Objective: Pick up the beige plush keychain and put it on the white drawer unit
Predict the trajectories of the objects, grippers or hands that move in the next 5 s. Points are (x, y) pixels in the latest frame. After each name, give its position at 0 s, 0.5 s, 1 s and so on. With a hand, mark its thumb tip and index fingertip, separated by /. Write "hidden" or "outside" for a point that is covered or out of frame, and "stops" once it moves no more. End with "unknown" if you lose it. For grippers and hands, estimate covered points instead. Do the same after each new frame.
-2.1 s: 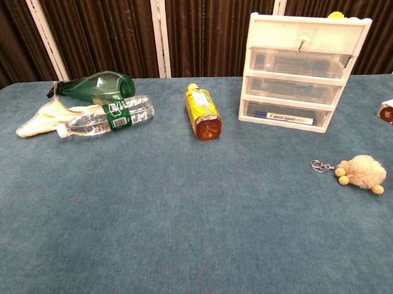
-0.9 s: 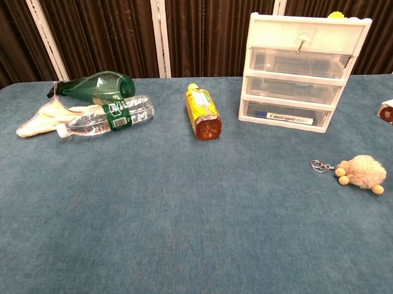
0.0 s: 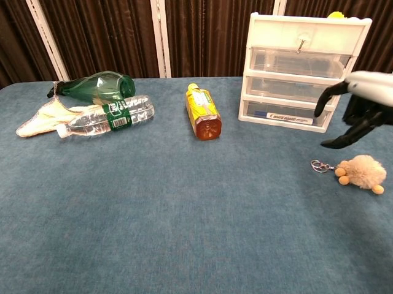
beige plush keychain: (359, 172) (359, 172) (359, 172) (359, 172) (359, 174) (358, 175) (358, 175) (349, 167) (308, 146) (291, 114) (291, 97)
five-fingered robot hand: (322, 144)/(316, 115) (316, 159)/(314, 139) (314, 167)/(313, 148) (315, 172)/(316, 155) (316, 174)/(318, 160) (317, 172)/(320, 163) (314, 170)/(319, 163) (309, 158)/(312, 148) (297, 122)/(300, 111) (292, 90)/(297, 77) (288, 71)/(295, 56)

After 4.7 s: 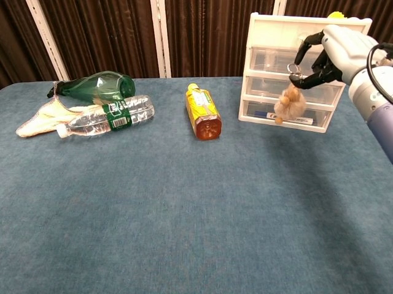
beige plush keychain: (290, 102) (291, 93) (294, 85) (302, 83) (297, 83) (293, 82) (292, 89) (293, 85) (294, 83) (297, 84) (299, 90)
five-fingered robot hand: (290, 77)/(297, 63) (287, 67)/(294, 52) (286, 58)/(293, 42) (295, 57)/(301, 41) (292, 57)/(298, 41) (290, 57)/(295, 41) (292, 66)/(296, 50) (294, 62)/(299, 45) (301, 58)/(306, 41) (305, 58)/(310, 41) (306, 62)/(313, 46)

